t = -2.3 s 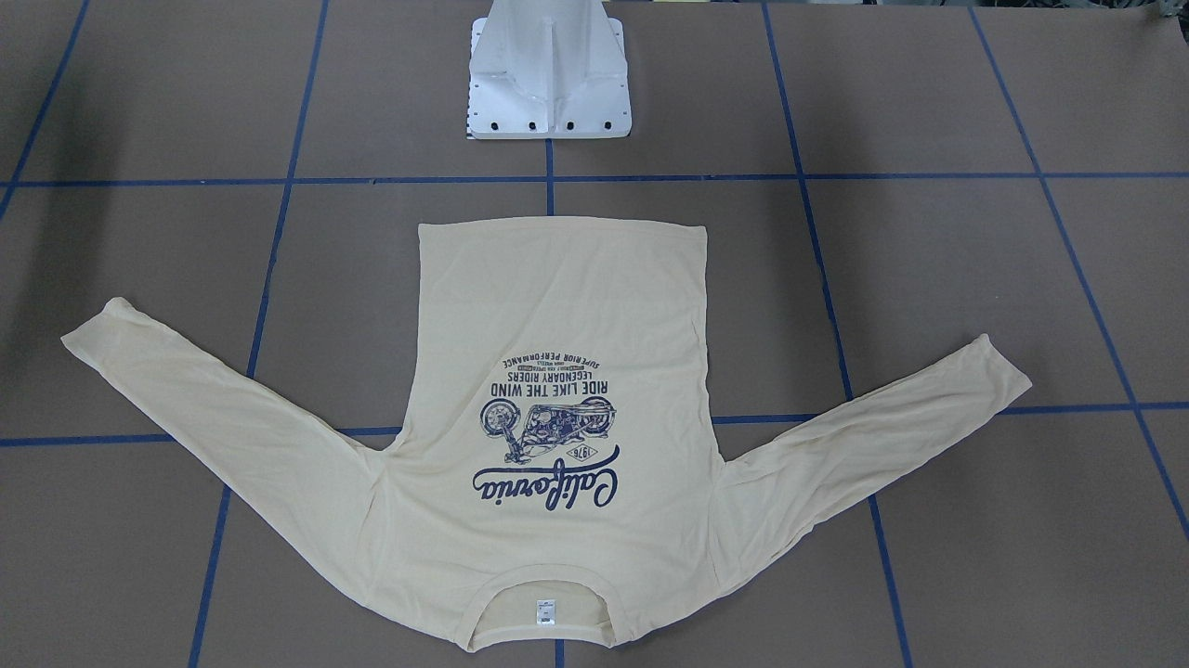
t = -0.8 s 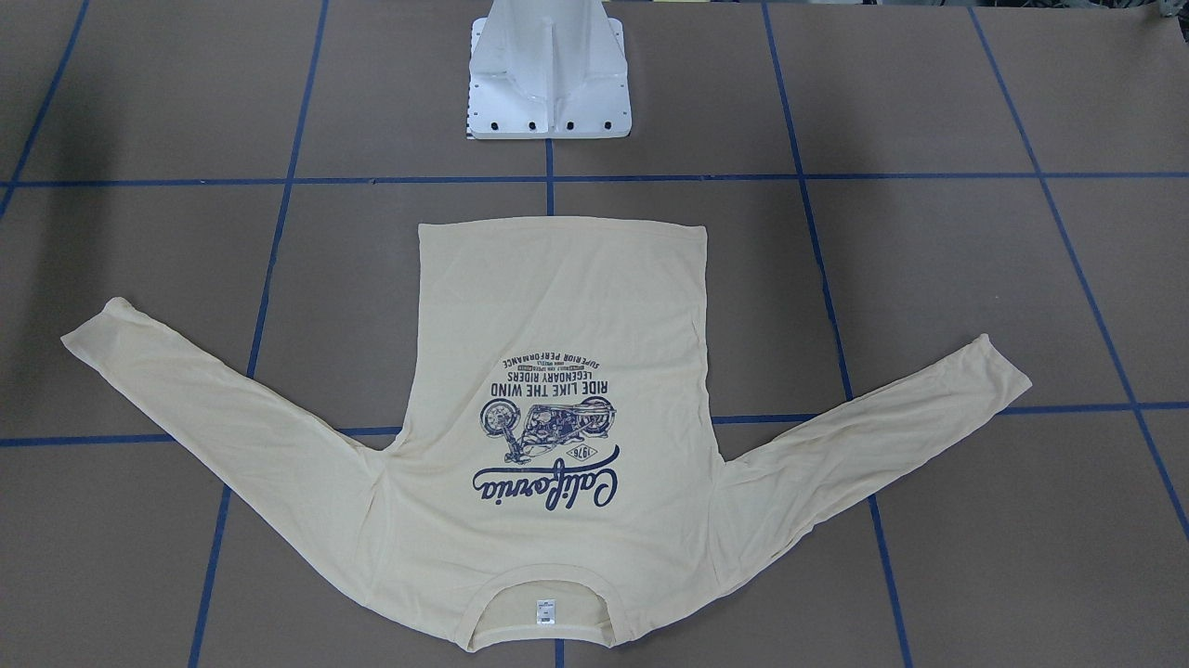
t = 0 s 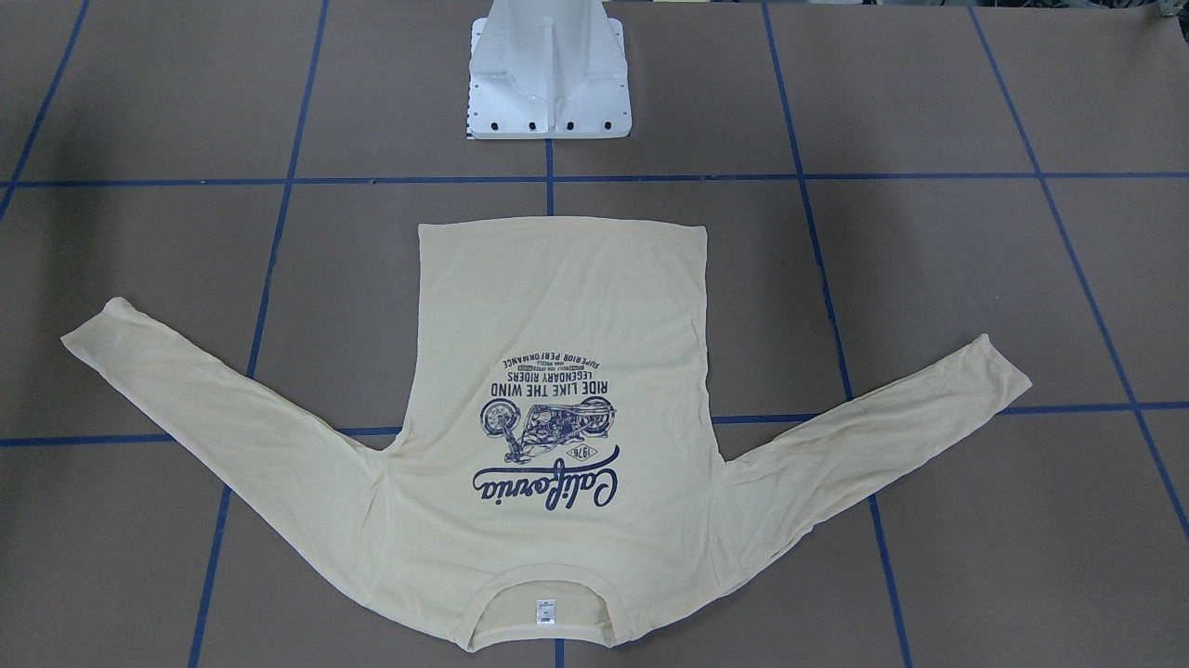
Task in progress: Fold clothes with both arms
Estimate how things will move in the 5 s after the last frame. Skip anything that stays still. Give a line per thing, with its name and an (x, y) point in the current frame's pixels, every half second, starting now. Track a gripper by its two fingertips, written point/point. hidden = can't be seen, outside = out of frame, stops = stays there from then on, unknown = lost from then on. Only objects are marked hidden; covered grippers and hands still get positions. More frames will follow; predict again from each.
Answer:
robot's right gripper: outside outside (46, 287)/outside (58, 318)/outside (79, 326)/(17, 341) (91, 333)/(36, 345) (90, 336)/(46, 345) (79, 341)/(67, 343) (84, 338)/(83, 338) (88, 324)/(86, 324) (262, 352)/(261, 352)

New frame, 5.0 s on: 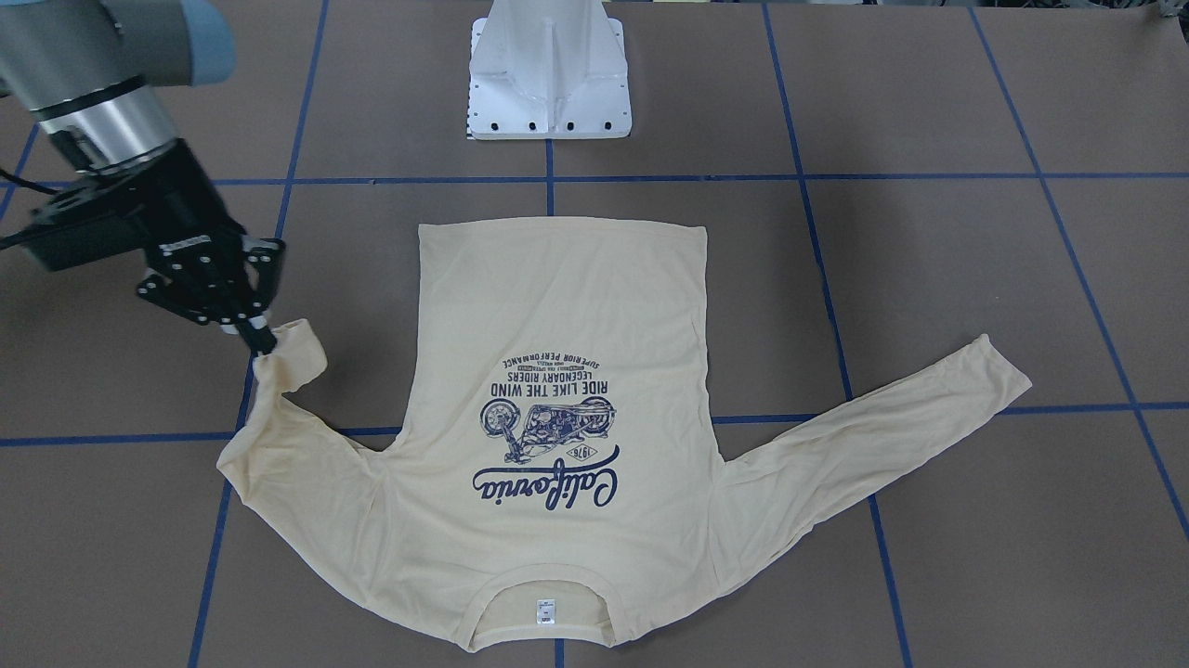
cream long-sleeve printed shirt: (570, 443) (587, 445) stops
robot's left gripper: outside outside outside outside outside outside outside/(1138, 268) (1157, 342)/(1075, 318) (1080, 356)/(1009, 342) (1036, 360)/(968, 347) (1012, 358)/(958, 345)
robot's right gripper: (270, 353)/(269, 353) (496, 405)/(495, 405) (702, 438)/(701, 438) (789, 414)/(781, 412) (887, 383)/(797, 363) (803, 353)/(696, 328) (558, 361)/(458, 354) (249, 299)/(147, 311) (17, 266)/outside outside outside

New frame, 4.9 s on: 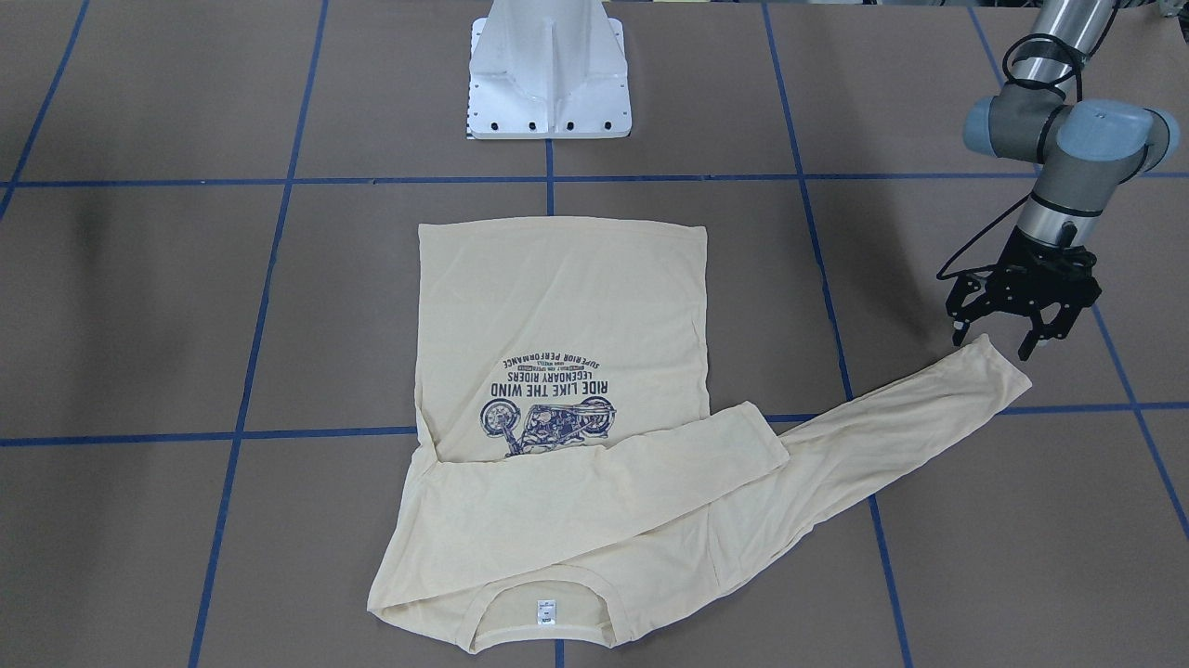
cream long-sleeve printed shirt: (596, 447) (596, 447) (596, 447) (596, 447) (596, 447) (596, 447) (596, 447) (596, 447) (595, 447) (582, 444) (569, 441)
robot's left gripper: (1018, 358)/(956, 343) (1002, 356)/(967, 346) (1006, 351)/(972, 342) (999, 350)/(977, 343) (998, 349)/(977, 343) (994, 348)/(972, 342) (981, 345)/(974, 343) (958, 331)/(957, 330) (935, 333)/(933, 332) (820, 340)/(818, 339) (585, 400)/(584, 400)

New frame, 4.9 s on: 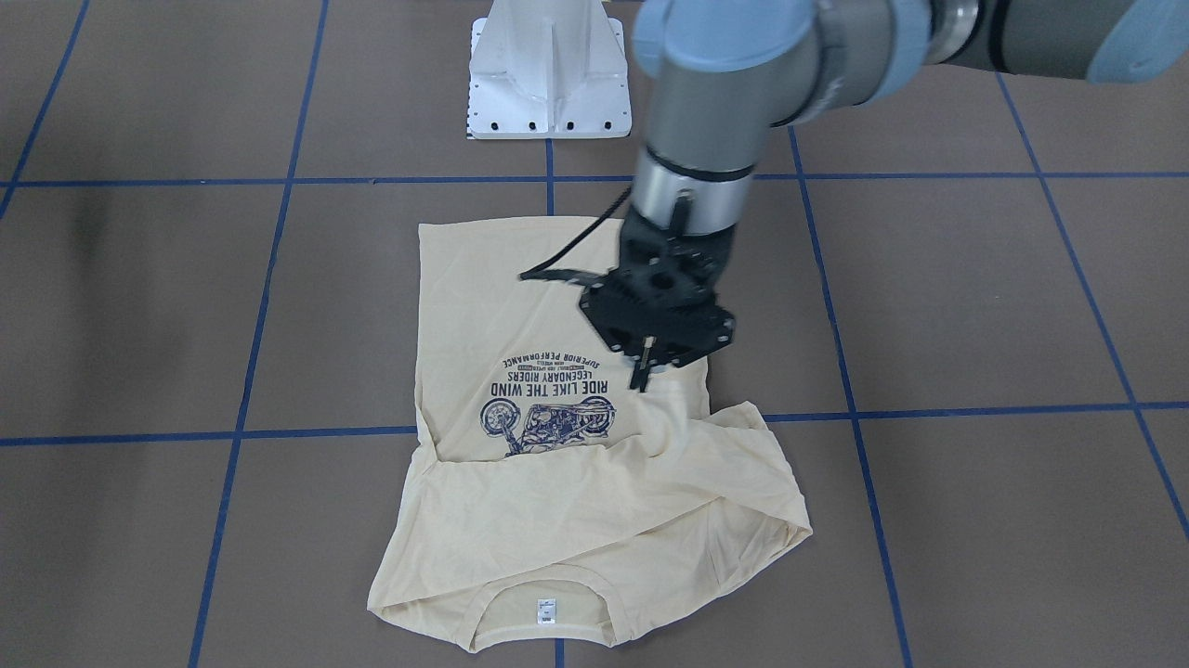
robot's left gripper: (655, 381)/(653, 380) (449, 408)/(447, 408) (388, 400)/(351, 404) (462, 387)/(377, 382) (633, 328)/(557, 313) (769, 260)/(697, 241) (784, 233)/(721, 220) (741, 216)/(686, 210) (712, 228)/(678, 224) (707, 236)/(677, 233) (711, 238)/(685, 235)
robot's right gripper: outside outside outside outside (95, 261)/(12, 278) (268, 235)/(196, 244) (340, 214)/(273, 214) (368, 210)/(302, 209) (377, 209)/(311, 209) stops

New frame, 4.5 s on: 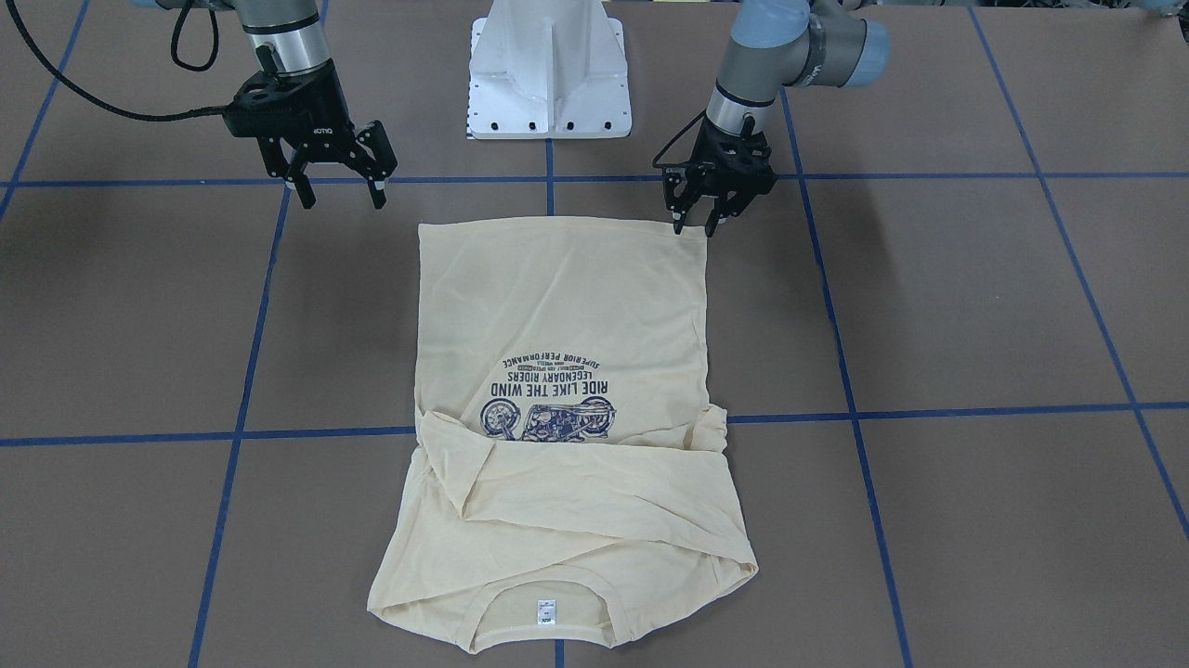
cream long-sleeve printed shirt: (561, 438) (561, 438) (561, 438) (561, 438) (561, 438) (561, 438) (561, 438) (561, 438) (561, 438) (561, 438) (558, 405)
robot's left gripper: (707, 236)/(677, 233) (710, 238)/(685, 235) (708, 238)/(687, 236) (697, 237)/(697, 237) (696, 235)/(696, 235) (694, 234)/(694, 234) (693, 234)/(693, 234) (694, 234)/(693, 234) (694, 234)/(694, 234) (694, 234)/(693, 234) (682, 184)/(682, 184)
robot's right gripper: (380, 209)/(315, 209) (381, 210)/(316, 210) (381, 211)/(316, 211) (386, 213)/(322, 213) (433, 219)/(371, 220) (452, 231)/(409, 230) (438, 242)/(416, 241) (434, 243)/(411, 242) (435, 241)/(417, 240) (427, 239)/(427, 239) (418, 189)/(418, 189)

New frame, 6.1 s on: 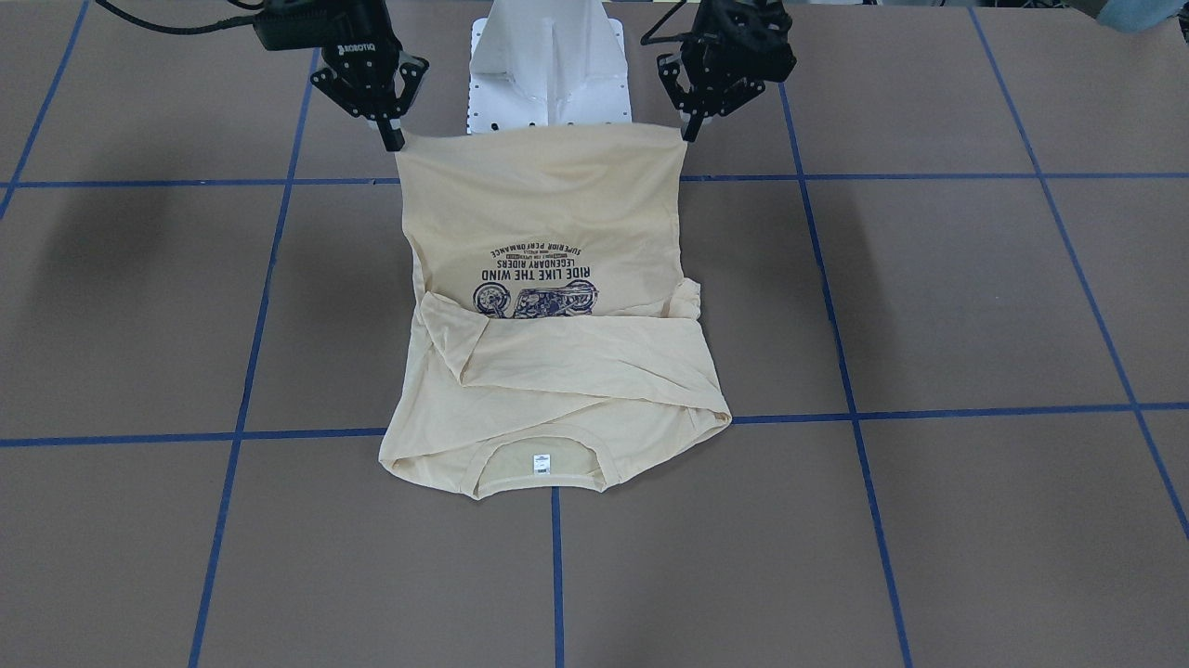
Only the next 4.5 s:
cream long-sleeve printed shirt: (548, 314) (550, 347) (552, 377) (552, 379) stops
robot's left gripper: (686, 138)/(686, 138) (723, 233)/(722, 233) (732, 327)/(731, 327) (740, 417)/(740, 417) (764, 437)/(725, 432) (801, 357)/(731, 341) (740, 303)/(679, 287) (712, 296)/(666, 282) (696, 289)/(664, 280) (678, 287)/(677, 287)
robot's right gripper: (397, 151)/(397, 151) (371, 241)/(371, 241) (365, 321)/(365, 321) (391, 427)/(391, 427) (395, 459)/(355, 453) (365, 425)/(287, 425) (352, 416)/(275, 420) stops

